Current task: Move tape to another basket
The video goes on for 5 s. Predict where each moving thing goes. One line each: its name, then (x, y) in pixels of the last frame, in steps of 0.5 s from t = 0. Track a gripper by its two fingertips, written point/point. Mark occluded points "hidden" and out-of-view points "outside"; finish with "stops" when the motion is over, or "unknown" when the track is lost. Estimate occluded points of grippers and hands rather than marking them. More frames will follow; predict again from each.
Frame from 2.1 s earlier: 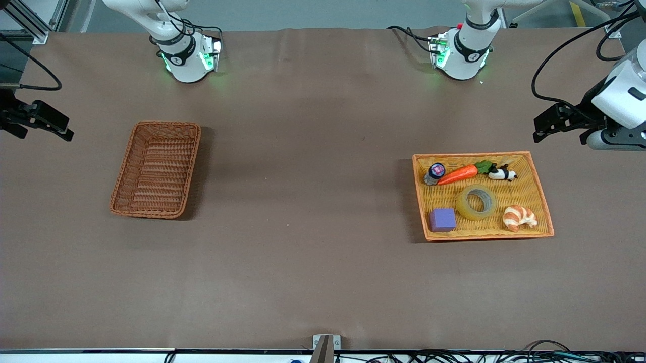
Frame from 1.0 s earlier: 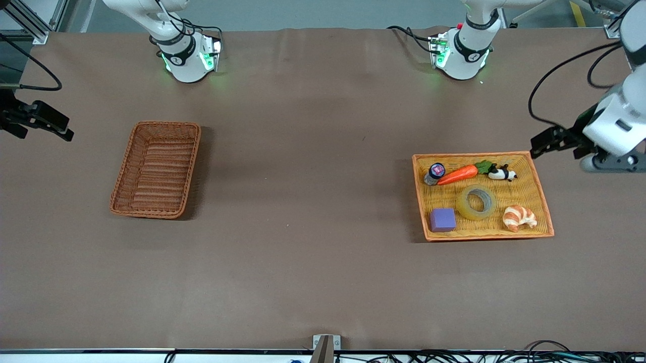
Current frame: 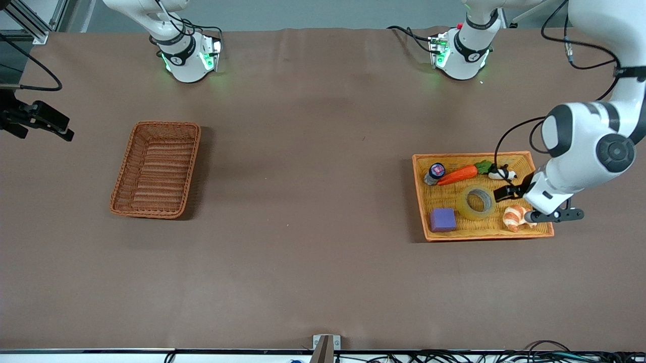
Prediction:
yellow tape roll: (476, 203) (476, 203) (478, 203) (479, 205) (440, 198) (383, 191) (327, 184) (278, 178) (282, 179) (286, 180) (289, 180)
robot's left gripper: (497, 200)/(526, 197) (480, 204)/(505, 202) (486, 202)/(493, 202) (493, 206)/(500, 206) (449, 200)/(456, 201) (358, 185)/(364, 188) (311, 173)/(316, 176) (285, 179)/(291, 182) (277, 179)/(299, 186) (310, 185)/(341, 189) (383, 198)/(417, 200)
robot's right gripper: (27, 134)/(70, 137) (28, 134)/(70, 137) (29, 135)/(71, 137) (29, 135)/(71, 137) (29, 135)/(71, 137) (28, 135)/(71, 137) (29, 135)/(71, 138) (32, 136)/(74, 139) (38, 137)/(80, 139) (138, 156)/(177, 153) (244, 184)/(275, 179)

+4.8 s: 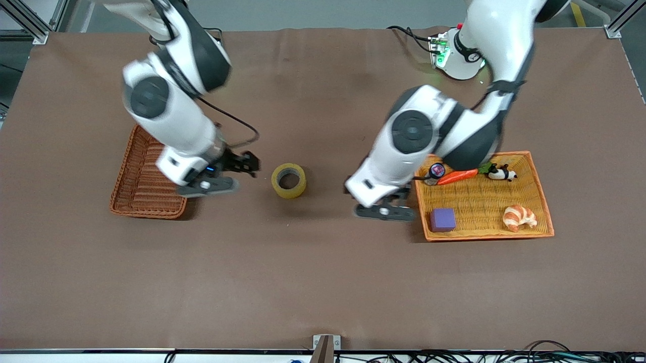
yellow tape roll: (289, 180) (289, 180) (289, 180) (289, 180) (279, 180) (217, 174) (187, 168) (157, 161) (158, 164) stops
robot's left gripper: (353, 195)/(387, 198) (438, 198)/(474, 194) (507, 171)/(546, 168) (516, 144)/(556, 143) (523, 147)/(562, 146) (527, 150)/(566, 149) (525, 156)/(564, 155) (527, 159)/(567, 158) stops
robot's right gripper: (219, 178)/(252, 174) (257, 187)/(284, 180) (265, 184)/(291, 178) (272, 185)/(288, 181) (267, 184)/(273, 183) (182, 174)/(190, 174) (128, 167)/(135, 167) (133, 163)/(139, 162) (143, 167)/(151, 166) (101, 172)/(131, 170) (64, 167)/(101, 167)

